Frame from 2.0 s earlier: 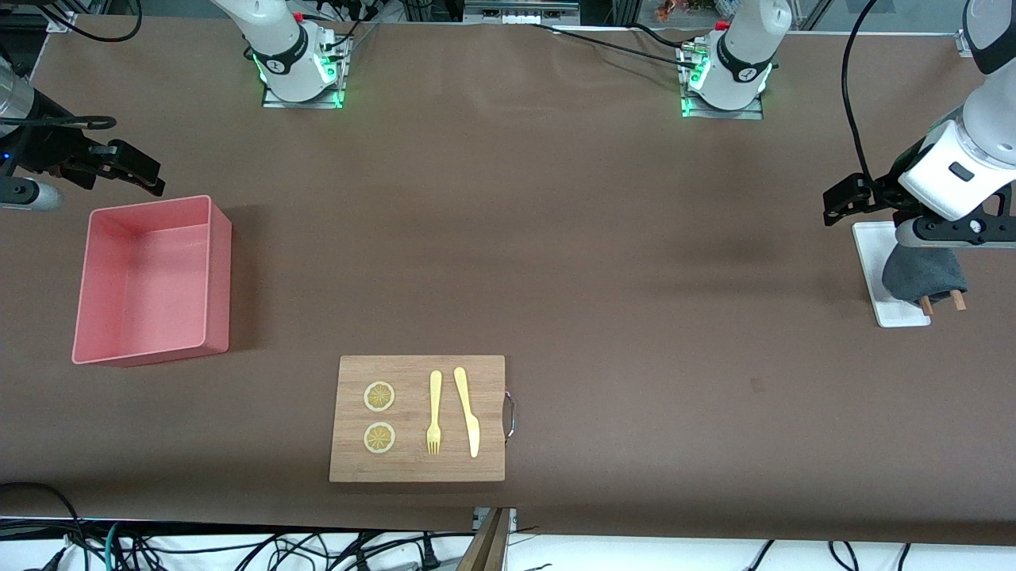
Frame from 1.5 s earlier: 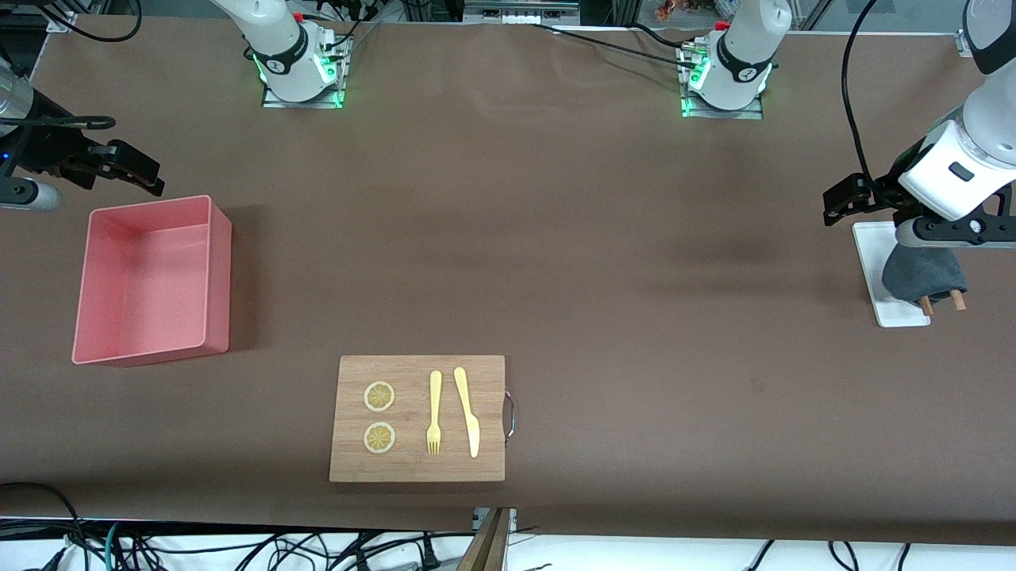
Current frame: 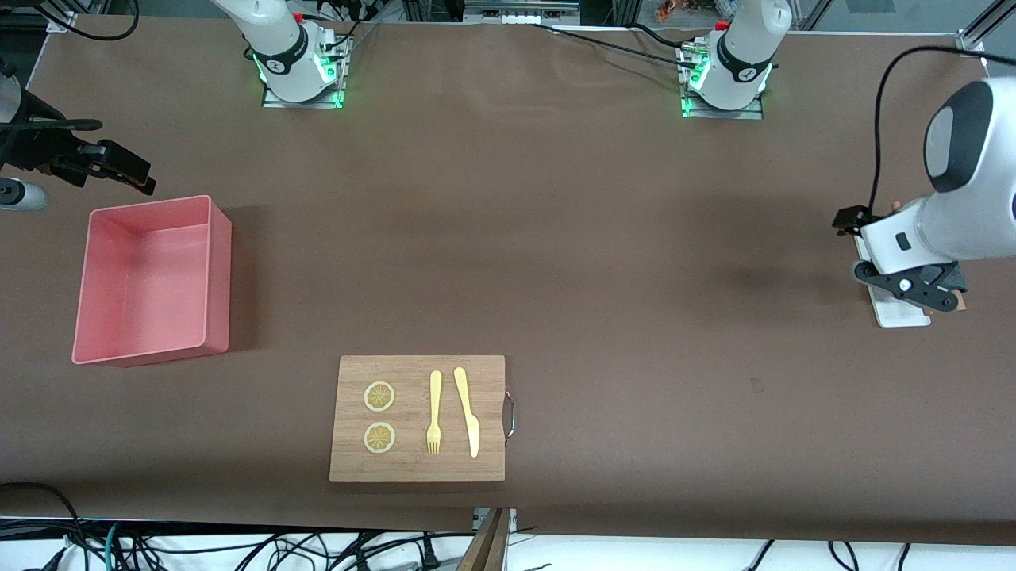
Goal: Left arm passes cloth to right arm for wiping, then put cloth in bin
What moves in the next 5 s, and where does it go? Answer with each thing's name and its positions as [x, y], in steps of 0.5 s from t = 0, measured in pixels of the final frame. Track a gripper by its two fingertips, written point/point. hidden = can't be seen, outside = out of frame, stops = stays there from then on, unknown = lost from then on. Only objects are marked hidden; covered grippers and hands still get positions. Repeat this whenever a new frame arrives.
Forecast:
grey and pink cloth: [922, 273] [922, 273] [922, 273] [922, 273] [922, 273] [922, 273] [880, 282] [778, 288] [668, 275] [585, 262] [521, 253]
robot's left gripper: [845, 231]/[901, 252] [881, 273]/[921, 311] [895, 276]/[926, 315] [884, 273]/[911, 310] [889, 279]/[905, 303] [901, 298]/[902, 299] [885, 291]/[886, 292] [793, 276]/[794, 277] [676, 261]/[676, 262] [570, 242]/[570, 243] [468, 221]/[469, 222]
robot's right gripper: [86, 181]/[149, 189] [86, 181]/[149, 189] [86, 181]/[149, 189] [86, 181]/[149, 189] [86, 181]/[149, 189] [86, 181]/[149, 189] [86, 181]/[149, 189] [110, 173]/[171, 162] [177, 194]/[215, 148] [270, 245]/[275, 187] [339, 295]/[337, 236]

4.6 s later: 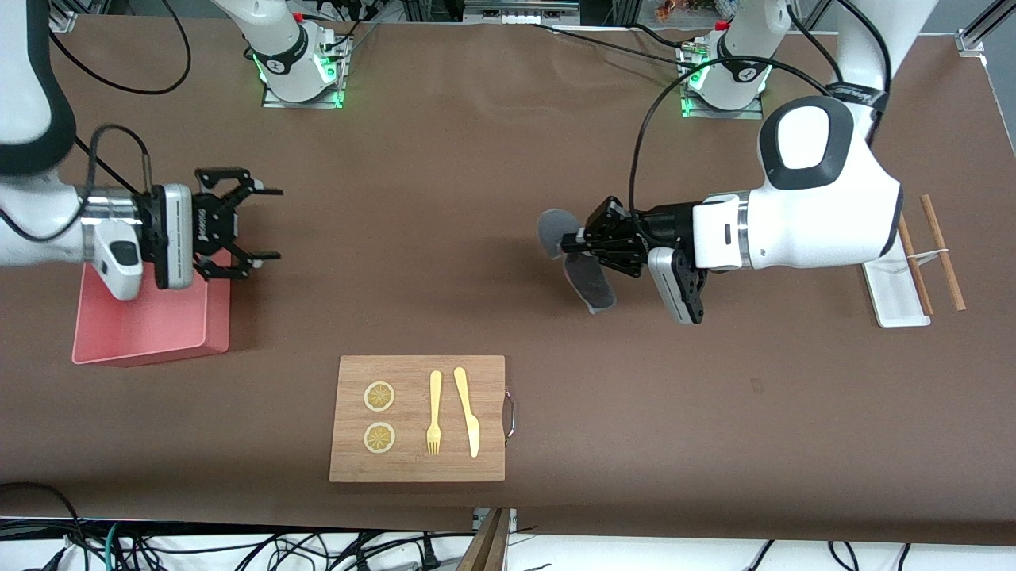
grey and pink cloth: [576, 260] [514, 252] [454, 244] [445, 247] [435, 249] [421, 230] [427, 231] [387, 248] [324, 248] [268, 242] [258, 246]
robot's left gripper: [562, 241]/[563, 242] [459, 219]/[459, 220] [414, 211]/[415, 212] [396, 208]/[397, 209] [398, 225]/[398, 226] [372, 199]/[373, 200] [376, 205]/[377, 206] [379, 207]/[399, 226] [414, 231]/[450, 262] [410, 218]/[450, 261] [470, 230]/[505, 274]
robot's right gripper: [278, 252]/[281, 194] [347, 298]/[346, 239] [386, 302]/[387, 242] [377, 271]/[372, 210] [395, 226]/[388, 166] [412, 236]/[411, 179] [417, 215]/[417, 209] [381, 234]/[381, 232] [321, 235]/[321, 233] [274, 231]/[274, 230] [244, 236]/[245, 235]

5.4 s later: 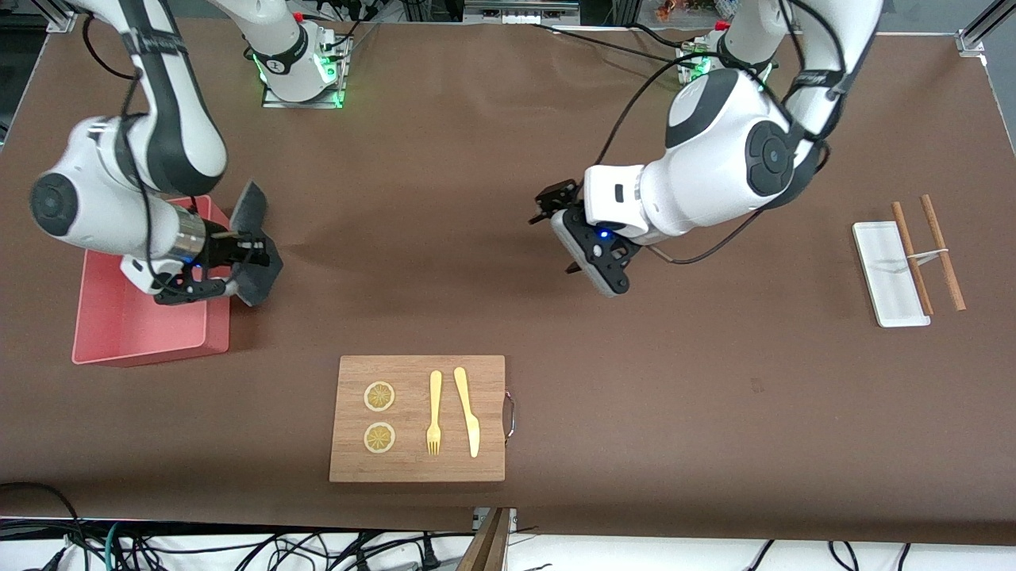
grey and pink cloth: [254, 251] [301, 269] [363, 272] [442, 265] [450, 267] [367, 274] [290, 272] [195, 253] [161, 252] [181, 273] [189, 282]
robot's left gripper: [537, 219]/[570, 264] [628, 190]/[674, 224] [753, 211]/[812, 232] [830, 227]/[898, 238] [838, 218]/[902, 222] [835, 210]/[897, 212] [827, 210]/[889, 213] [826, 209]/[888, 213] stops
robot's right gripper: [263, 262]/[265, 262] [302, 286]/[303, 286] [365, 292]/[366, 292] [444, 281]/[445, 281] [444, 282]/[445, 282] [352, 288]/[353, 288] [273, 289]/[274, 289] [195, 252]/[196, 252] [129, 245]/[136, 244] [85, 230]/[130, 227] [68, 160]/[128, 158]

